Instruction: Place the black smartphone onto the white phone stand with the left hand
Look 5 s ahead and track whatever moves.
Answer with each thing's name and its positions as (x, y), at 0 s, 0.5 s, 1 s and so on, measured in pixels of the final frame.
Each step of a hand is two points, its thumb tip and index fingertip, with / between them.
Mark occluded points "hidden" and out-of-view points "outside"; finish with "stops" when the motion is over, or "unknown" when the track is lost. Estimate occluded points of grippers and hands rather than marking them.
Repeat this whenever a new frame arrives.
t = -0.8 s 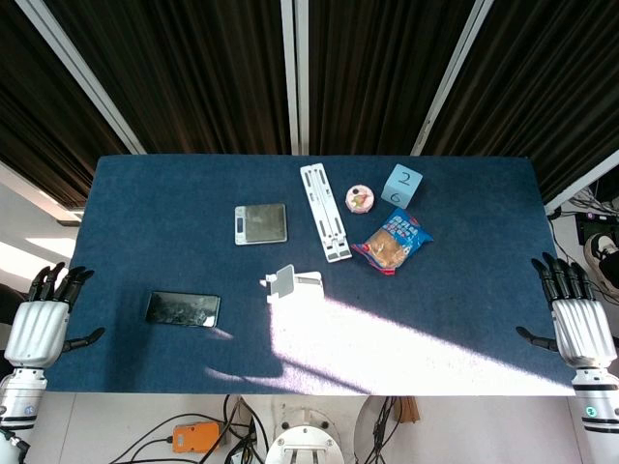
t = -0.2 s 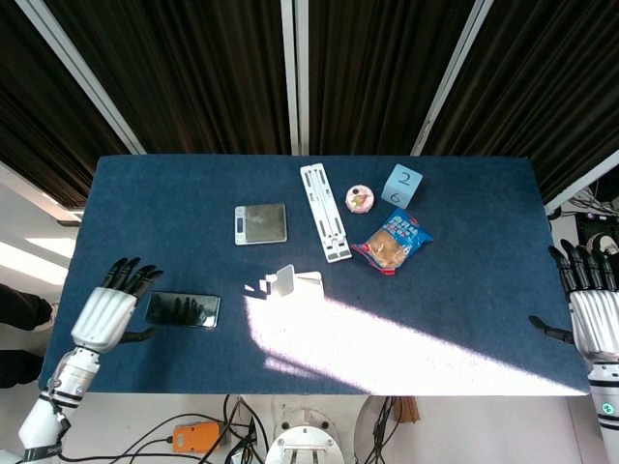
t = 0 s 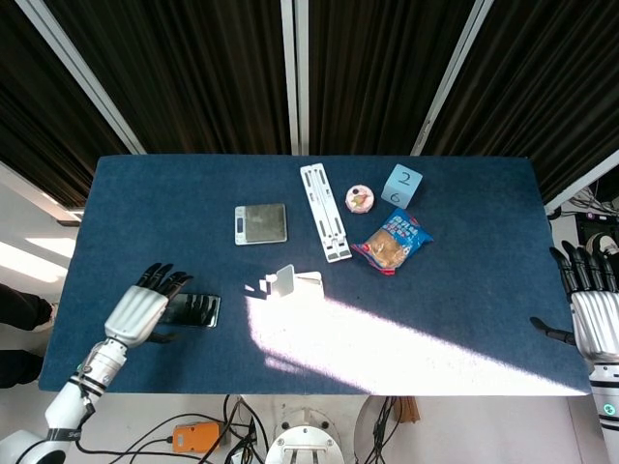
black smartphone: (183, 309) (183, 309) (183, 309) (184, 309) (189, 305) (204, 288) (251, 273) (279, 267) (284, 270) (287, 273) (288, 276)
left robot hand: (181, 335)/(192, 277) (192, 333)/(206, 282) (194, 332)/(206, 286) (197, 328)/(204, 289) (205, 325)/(208, 285) (223, 308)/(221, 266) (265, 290)/(261, 250) (292, 283)/(287, 243) (298, 285)/(293, 246) (300, 288)/(295, 250) (301, 291)/(294, 244)
right robot hand: (530, 318)/(550, 247) (527, 320)/(545, 249) (527, 322)/(546, 251) (527, 323)/(546, 253) (527, 323)/(545, 253) (531, 324)/(550, 253) (537, 326)/(558, 255) stops

